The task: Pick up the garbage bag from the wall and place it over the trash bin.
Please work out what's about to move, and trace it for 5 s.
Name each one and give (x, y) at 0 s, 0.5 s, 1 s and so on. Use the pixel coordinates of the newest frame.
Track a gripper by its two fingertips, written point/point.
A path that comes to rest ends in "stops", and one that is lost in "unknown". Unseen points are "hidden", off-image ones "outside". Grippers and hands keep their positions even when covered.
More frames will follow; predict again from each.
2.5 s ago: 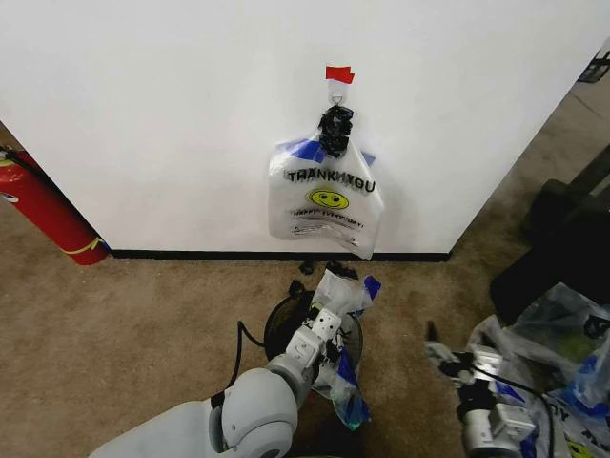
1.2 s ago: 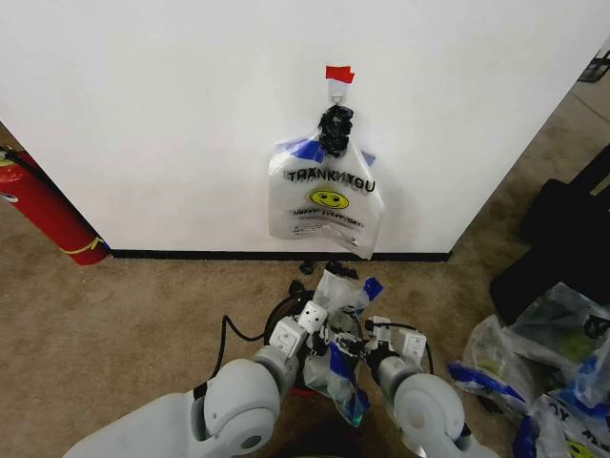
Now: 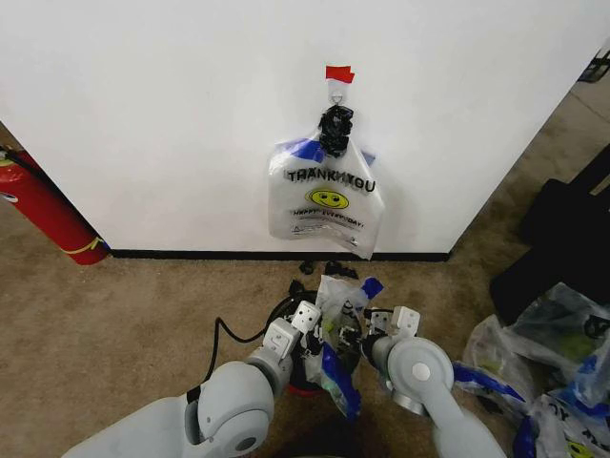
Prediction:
translucent smiley garbage bag with blue handles: (339, 340) (338, 339) (337, 340) (330, 331) (325, 323) (327, 315) (333, 305) (333, 305) (330, 308) stops
black mesh trash bin with red base: (312, 342) (311, 334) (319, 340) (326, 348) (329, 351) (335, 346) (341, 336) stops
robot's left gripper: (325, 315)/(325, 315) (323, 314)/(323, 314) (321, 313)/(321, 313) (315, 303)/(315, 303) (279, 288)/(279, 288) (253, 296)/(265, 304) (251, 257)/(288, 275) (291, 311)/(330, 328) (320, 315)/(345, 359) (317, 314)/(335, 349) (318, 323)/(324, 335)
robot's right gripper: (357, 336)/(343, 331) (350, 334)/(349, 334) (349, 333)/(348, 333) (351, 338)/(351, 338) (364, 344)/(364, 344) (369, 341)/(369, 341) (378, 337)/(378, 337) (382, 335)/(381, 335) (379, 339)/(379, 339) stops

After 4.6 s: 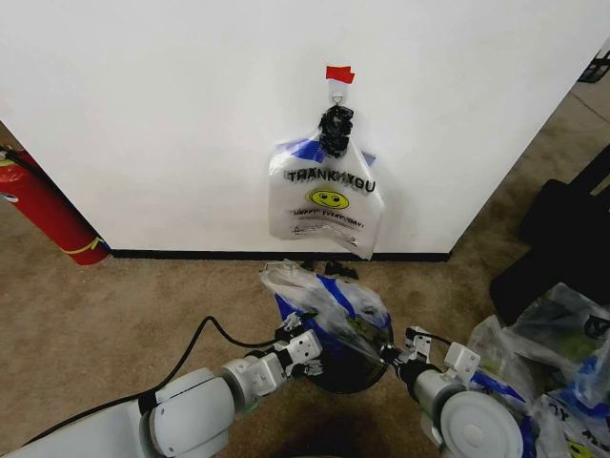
translucent smiley garbage bag with blue handles: (328, 309) (328, 309) (330, 308) (341, 318) (339, 333) (340, 331) (346, 328) (350, 327) (346, 331) stops
black mesh trash bin with red base: (339, 340) (339, 338) (341, 335) (349, 321) (351, 321) (352, 323) (357, 318) (359, 321) (355, 326) (353, 329) (352, 331)
robot's left gripper: (316, 316)/(332, 345) (319, 327)/(323, 334) (324, 333)/(324, 334) (310, 379)/(310, 379) (314, 385)/(314, 385) (299, 365)/(300, 366) (286, 368)/(302, 391) (294, 320)/(327, 358) (353, 306)/(374, 357) (366, 317)/(376, 354) (372, 328)/(374, 340)
robot's right gripper: (377, 339)/(377, 339) (377, 337)/(377, 337) (379, 334)/(379, 334) (388, 326)/(388, 326) (388, 327)/(388, 327) (390, 329)/(390, 329) (396, 323)/(396, 323) (398, 327)/(398, 327) (394, 333)/(394, 333) stops

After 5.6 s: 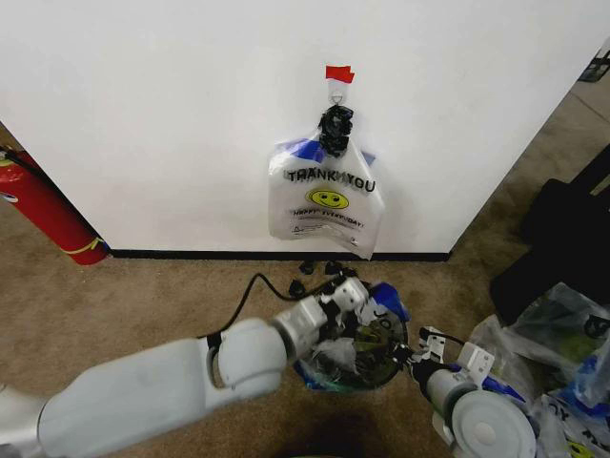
translucent smiley garbage bag with blue handles: (349, 337) (341, 338) (337, 341) (337, 347) (337, 345) (345, 339) (360, 327) (375, 315) stops
black mesh trash bin with red base: (350, 334) (346, 344) (344, 352) (343, 354) (343, 349) (349, 340) (362, 330) (376, 320) stops
robot's left gripper: (377, 283)/(377, 284) (348, 253)/(348, 254) (325, 262)/(326, 262) (313, 276)/(314, 276) (305, 272)/(308, 276) (278, 253)/(299, 266) (304, 273)/(339, 294) (353, 302)/(365, 312) (367, 304)/(367, 304) (390, 312)/(390, 312) (366, 317)/(366, 317)
robot's right gripper: (391, 339)/(391, 339) (387, 347)/(387, 347) (386, 342)/(386, 342) (384, 331)/(384, 331) (386, 328)/(386, 328) (391, 331)/(390, 331) (409, 320)/(409, 320) (424, 314)/(424, 314) (419, 317)/(419, 317) (423, 317)/(423, 317) (422, 312)/(422, 312)

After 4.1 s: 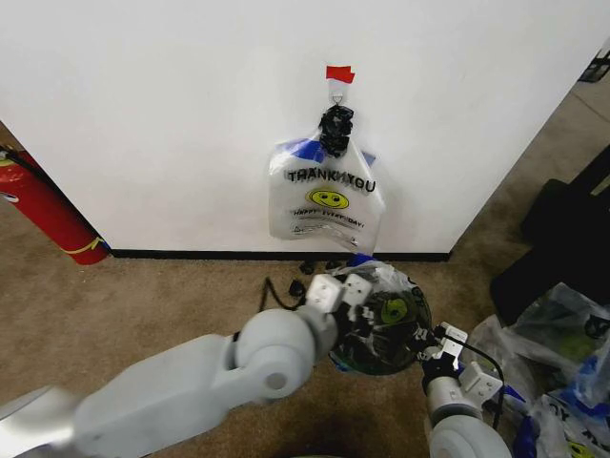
translucent smiley garbage bag with blue handles: (376, 316) (378, 315) (376, 313) (378, 313) (382, 312) (384, 313) (382, 309) (379, 305) (378, 303) (375, 302) (372, 303)
robot's left gripper: (380, 305)/(380, 305) (381, 311)/(381, 311) (365, 320)/(365, 320) (372, 315)/(372, 316) (381, 278)/(381, 278) (409, 286)/(410, 286) (388, 287)/(388, 288) (381, 292)/(381, 292) (386, 303)/(386, 303) (371, 297)/(371, 297) (372, 299)/(372, 299)

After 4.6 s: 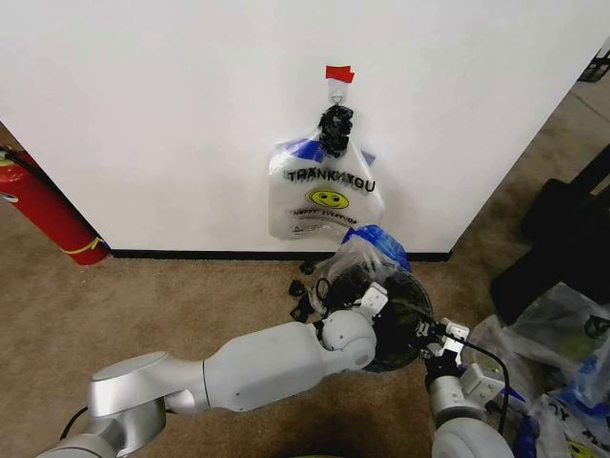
translucent smiley garbage bag with blue handles: (374, 302) (371, 304) (369, 305) (367, 306) (370, 308) (368, 310) (367, 314) stops
black mesh trash bin with red base: (377, 318) (375, 319) (372, 320) (370, 321) (372, 321) (368, 322) stops
robot's left gripper: (368, 299)/(368, 299) (373, 297)/(373, 297) (377, 311)/(377, 312) (379, 319)/(379, 319) (386, 322)/(386, 322) (390, 297)/(399, 302) (357, 266)/(377, 276) (346, 246)/(346, 246) (337, 246)/(338, 246) (331, 244)/(347, 252) (325, 245)/(336, 249)
robot's right gripper: (423, 309)/(423, 309) (418, 307)/(417, 307) (413, 310)/(413, 310) (412, 308)/(411, 308) (418, 309)/(417, 309) (407, 314)/(407, 314) stops

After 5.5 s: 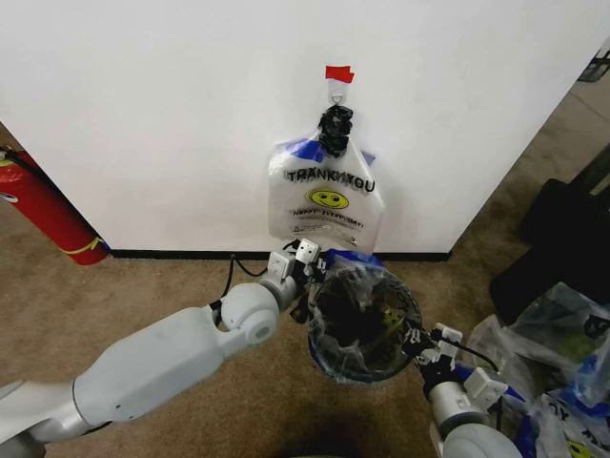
translucent smiley garbage bag with blue handles: (364, 319) (351, 323) (350, 323) (351, 321) (362, 319) (364, 325) (366, 324) (366, 322) (355, 327) (342, 332) (331, 335)
black mesh trash bin with red base: (364, 324) (355, 326) (355, 326) (356, 324) (364, 322) (366, 327) (368, 327) (368, 324) (359, 329) (346, 332) (335, 335)
robot's left gripper: (328, 254)/(328, 254) (323, 265)/(323, 265) (316, 259)/(322, 263) (295, 242)/(319, 255) (262, 235)/(297, 242) (293, 262)/(329, 276) (276, 270)/(311, 281) (280, 284)/(314, 295) (220, 265)/(256, 266) (173, 288)/(212, 281) (179, 289)/(218, 281)
robot's right gripper: (406, 315)/(406, 315) (397, 312)/(397, 312) (396, 311)/(396, 311) (398, 316)/(398, 316) (408, 319)/(408, 319) (410, 325)/(410, 325) (412, 324)/(412, 323) (414, 321)/(413, 321) (400, 327)/(400, 327) (375, 328)/(375, 328) (372, 325)/(370, 324)

